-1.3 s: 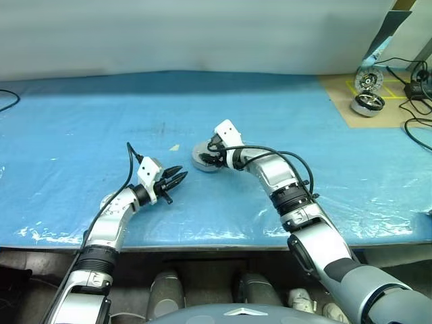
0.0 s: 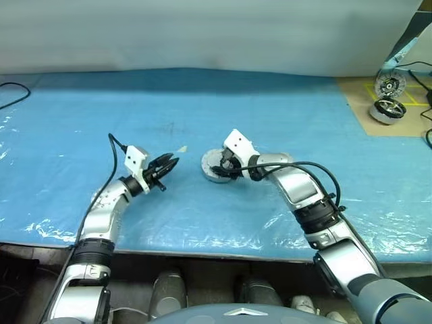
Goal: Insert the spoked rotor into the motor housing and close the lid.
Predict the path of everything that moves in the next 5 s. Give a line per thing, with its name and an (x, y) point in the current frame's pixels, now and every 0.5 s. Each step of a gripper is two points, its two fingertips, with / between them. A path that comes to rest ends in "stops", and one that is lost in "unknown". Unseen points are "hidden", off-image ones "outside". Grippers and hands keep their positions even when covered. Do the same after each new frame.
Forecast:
left gripper: (179, 158)/(173, 153) (200, 175)/(196, 168) (212, 157)/(210, 155) (206, 152)/(204, 151) (207, 159)/(205, 158) (205, 161)/(203, 160) (206, 163)/(204, 162) (209, 163)/(207, 162) (207, 163)/(205, 162) (206, 165)/(204, 164) (203, 166)/(201, 165)
right gripper: (210, 169)/(222, 154) (209, 171)/(220, 155) (205, 171)/(217, 155) (206, 171)/(218, 155) (207, 171)/(219, 155) (208, 172)/(220, 155) (205, 173)/(220, 153) (213, 169)/(227, 150) (228, 162)/(241, 155) (224, 166)/(231, 169) (220, 162)/(227, 168)

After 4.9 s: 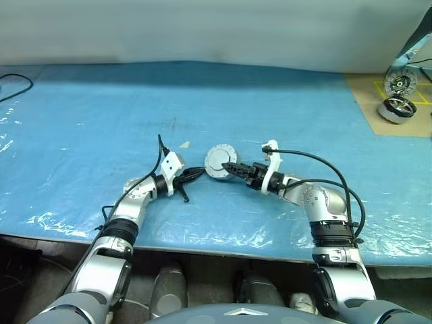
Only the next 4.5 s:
round grey lid: (221, 160) (212, 148) (204, 137) (203, 124) (201, 120) (199, 121) (197, 124) (187, 126) (171, 130) (155, 133)
grey motor housing: (221, 164) (213, 153) (205, 141) (204, 130) (201, 125) (200, 126) (198, 128) (187, 131) (171, 134) (155, 138)
left gripper: (206, 169)/(204, 168) (189, 153)/(188, 154) (173, 136)/(171, 140) (171, 124)/(175, 135) (186, 119)/(191, 136) (198, 116)/(201, 136) (203, 116)/(203, 133) (194, 116)/(193, 133) (176, 118)/(177, 134) (155, 120)/(157, 136)
right gripper: (221, 165)/(228, 171) (215, 150)/(221, 159) (209, 135)/(215, 147) (210, 123)/(214, 137) (208, 119)/(212, 134) (207, 120)/(211, 136) (205, 122)/(210, 137) (203, 124)/(209, 137) (203, 127)/(209, 137) (203, 129)/(208, 136)

